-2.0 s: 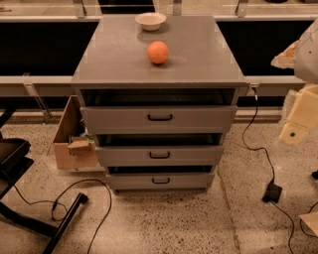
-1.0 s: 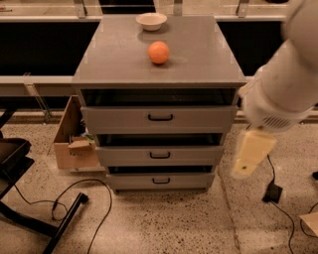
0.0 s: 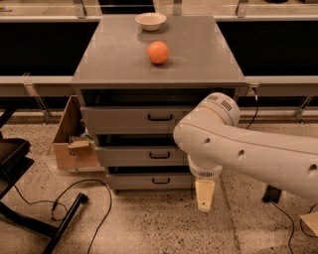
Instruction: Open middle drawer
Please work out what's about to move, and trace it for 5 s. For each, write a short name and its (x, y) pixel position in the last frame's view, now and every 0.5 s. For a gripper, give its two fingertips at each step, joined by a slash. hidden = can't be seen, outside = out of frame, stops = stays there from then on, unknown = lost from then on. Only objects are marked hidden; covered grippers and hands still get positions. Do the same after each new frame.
robot gripper: (204, 210)/(202, 195) (202, 211)/(200, 197) (198, 216)/(196, 202) (194, 209)/(193, 196) (192, 199)/(191, 187) (190, 190)/(189, 178) (188, 181)/(188, 170) (188, 178)/(188, 166) (189, 175)/(188, 162) (190, 170)/(189, 156) (193, 167)/(192, 156)

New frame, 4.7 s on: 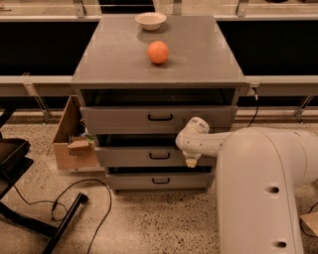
gray drawer with black handle: (159, 129) (159, 136) (160, 138) (160, 138) (160, 137) (160, 137) (160, 140) (160, 147) (160, 151) stops
robot gripper: (191, 167)/(189, 153) (194, 167)/(193, 158) (196, 168)/(194, 160) (195, 171)/(193, 161) (193, 181)/(192, 163) (194, 180)/(193, 163) (194, 177)/(193, 165) (196, 180)/(195, 172) (197, 185)/(195, 177) (197, 186)/(195, 178) (198, 188)/(197, 180)

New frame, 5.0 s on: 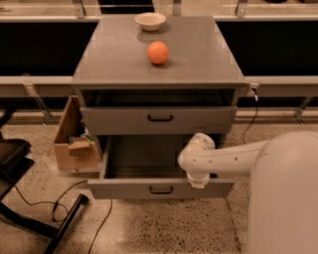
gray drawer with black handle: (160, 153) (160, 154) (160, 156) (160, 157) (160, 159) (160, 159) (160, 159) (160, 162) (160, 167) (160, 172) (160, 176)
robot gripper: (198, 188)/(197, 180) (198, 190)/(197, 182) (199, 191)/(197, 183) (199, 195)/(198, 186) (200, 205)/(198, 190) (201, 213)/(199, 194) (203, 222)/(201, 198) (204, 231)/(202, 204) (206, 220)/(204, 204) (207, 215)/(205, 207) (209, 221)/(207, 212)

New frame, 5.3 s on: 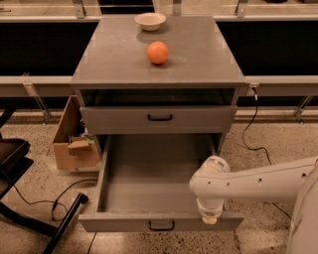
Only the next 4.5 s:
gray drawer with black handle: (160, 178) (161, 182) (161, 185) (161, 187) (161, 190) (161, 193) stops
robot gripper: (210, 224)/(208, 215) (211, 229)/(209, 220) (214, 233)/(212, 224) (215, 236)/(213, 227) (221, 242)/(219, 233) (226, 247)/(224, 238) outside outside outside outside

